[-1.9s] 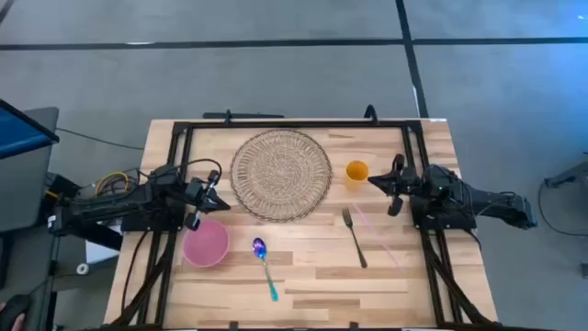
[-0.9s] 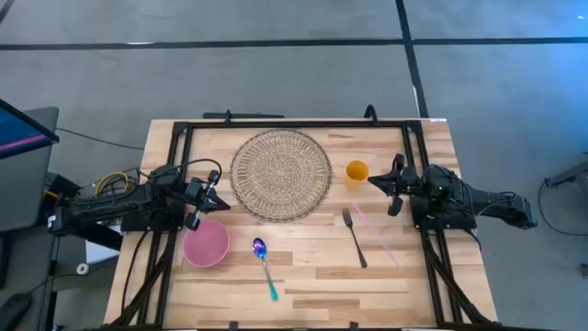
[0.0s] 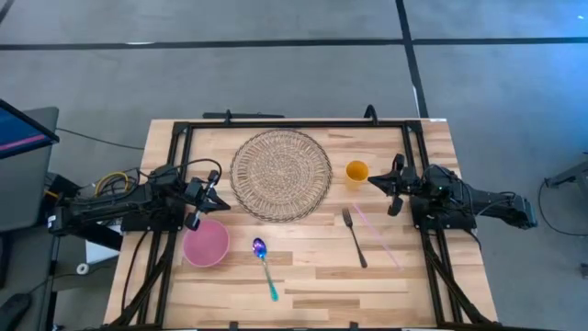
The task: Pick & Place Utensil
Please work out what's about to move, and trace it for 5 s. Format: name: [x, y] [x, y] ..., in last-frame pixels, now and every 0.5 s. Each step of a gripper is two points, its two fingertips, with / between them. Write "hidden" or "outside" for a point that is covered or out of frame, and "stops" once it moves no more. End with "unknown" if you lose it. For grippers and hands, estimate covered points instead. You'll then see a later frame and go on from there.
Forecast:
pink bowl: [206, 243] [206, 243] [206, 243] [206, 243] [206, 243] [206, 243] [206, 243] [210, 240] [215, 236] [241, 212] [261, 188]
robot's left gripper: [230, 209]/[230, 209] [230, 209]/[230, 209] [230, 207]/[230, 208] [231, 193]/[227, 200] [243, 184]/[241, 193] [237, 233]/[236, 240] [223, 255]/[224, 261] [223, 256]/[225, 262] [224, 258]/[224, 258] [249, 237]/[249, 238] [266, 196]/[266, 197]
robot's right gripper: [368, 178]/[368, 178] [368, 178]/[368, 178] [368, 178]/[368, 178] [372, 172]/[372, 172] [379, 164]/[380, 163] [373, 167]/[375, 157] stops

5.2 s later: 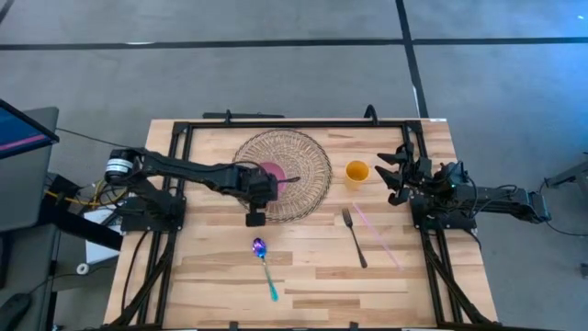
dark metal fork: [354, 236] [354, 236] [354, 236] [354, 236] [354, 236] [354, 236] [354, 236] [354, 236] [353, 236] [340, 232] [315, 216]
robot's left gripper: [266, 201]/[266, 202] [269, 201]/[269, 205] [271, 206]/[271, 211] [266, 209]/[265, 215] [249, 204]/[249, 210] [243, 205]/[243, 210] [245, 205]/[245, 211] stops
robot's right gripper: [376, 166]/[378, 154] [375, 166]/[378, 154] [376, 166]/[378, 154] [354, 173]/[355, 163] [328, 187]/[330, 176] [326, 209]/[329, 199] [339, 243]/[344, 236] [349, 239]/[355, 234] [354, 237]/[356, 235] [338, 237]/[338, 237] [314, 213]/[314, 213]

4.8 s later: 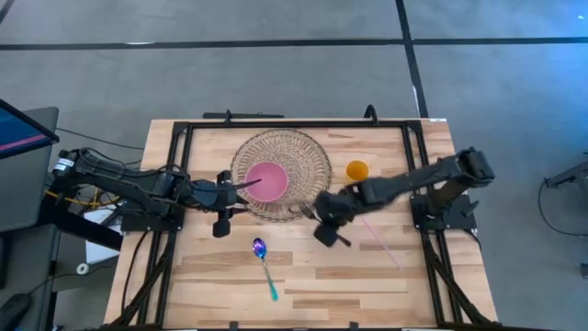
dark metal fork: [324, 225] [302, 205] [288, 197] [283, 191] [278, 186] [280, 182] [281, 182] [283, 187] [282, 187] [276, 189] [275, 189]
robot's left gripper: [249, 204]/[249, 210] [247, 205]/[247, 211] [246, 203]/[246, 208] [246, 203]/[246, 209] [250, 183]/[251, 188] [260, 174]/[260, 174] [261, 177]/[262, 177] [262, 177]/[262, 177] [259, 175]/[259, 175] [251, 176]/[251, 176] [259, 171]/[260, 171]
robot's right gripper: [322, 226]/[322, 226] [300, 204]/[300, 204] [289, 195]/[289, 195] [277, 187]/[277, 186] [277, 185]/[277, 185] [277, 184]/[278, 183] [277, 184]/[277, 182] [274, 183]/[275, 180] [280, 183]/[282, 180] [289, 171]/[290, 167] [294, 190]/[295, 185]

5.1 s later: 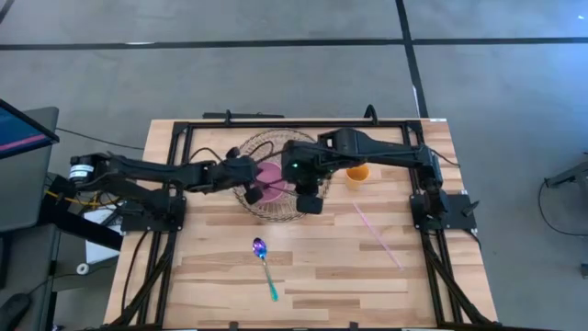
robot's left gripper: [263, 171]/[263, 171] [262, 192]/[262, 195] [270, 228]/[270, 233] [280, 252]/[281, 256] [267, 266]/[271, 268] [262, 275]/[266, 276] [267, 267]/[270, 267] [269, 261]/[272, 262] [268, 259]/[270, 260] [267, 261]/[270, 262] [271, 259]/[274, 260]
robot's right gripper: [296, 190]/[297, 185] [309, 198]/[309, 198] [312, 207]/[312, 207] [311, 199]/[311, 199] [311, 196]/[311, 196] [315, 201]/[315, 201] [318, 207]/[318, 207] [313, 258]/[313, 258] [285, 267]/[285, 267] [278, 269]/[278, 269] [292, 245]/[292, 245]

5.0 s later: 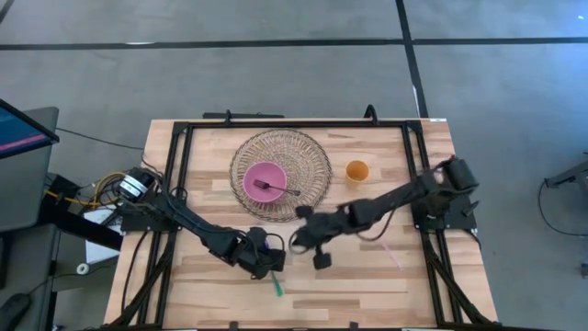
iridescent spoon: [270, 263] [270, 263] [269, 260] [267, 257] [266, 255] [266, 255] [266, 255] [266, 254] [266, 253] [254, 265] [254, 265]
robot's left gripper: [271, 259]/[274, 260] [270, 262]/[272, 263] [263, 259]/[266, 260] [266, 257]/[269, 258] [257, 246]/[260, 247] [270, 254]/[272, 254] [266, 256]/[269, 256] [264, 253]/[266, 254] [260, 249]/[263, 249] [254, 257]/[257, 258] [251, 265]/[253, 265]
robot's right gripper: [292, 245]/[292, 245] [316, 206]/[316, 206] stops

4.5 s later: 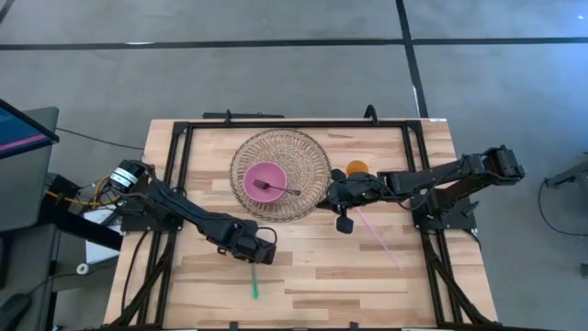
iridescent spoon: [254, 265] [254, 265] [254, 265] [254, 265] [261, 241] [266, 207] [266, 191] stops
robot's left gripper: [254, 257]/[257, 258] [251, 265]/[253, 265] [251, 263]/[256, 264] [250, 265]/[253, 265] [263, 248]/[263, 248] [264, 199]/[265, 198] [266, 193]/[267, 193] [265, 194]/[267, 193] [266, 192]/[269, 190] [260, 170]/[262, 169] [259, 174]/[260, 176]
robot's right gripper: [316, 207]/[316, 207] [316, 207]/[316, 207] [316, 207]/[316, 207] [316, 207]/[316, 207] [315, 207]/[315, 207] [316, 207]/[316, 207] [316, 207]/[316, 207] [316, 207]/[316, 207] [316, 207]/[316, 207] [317, 215]/[317, 215] [338, 223]/[339, 221]

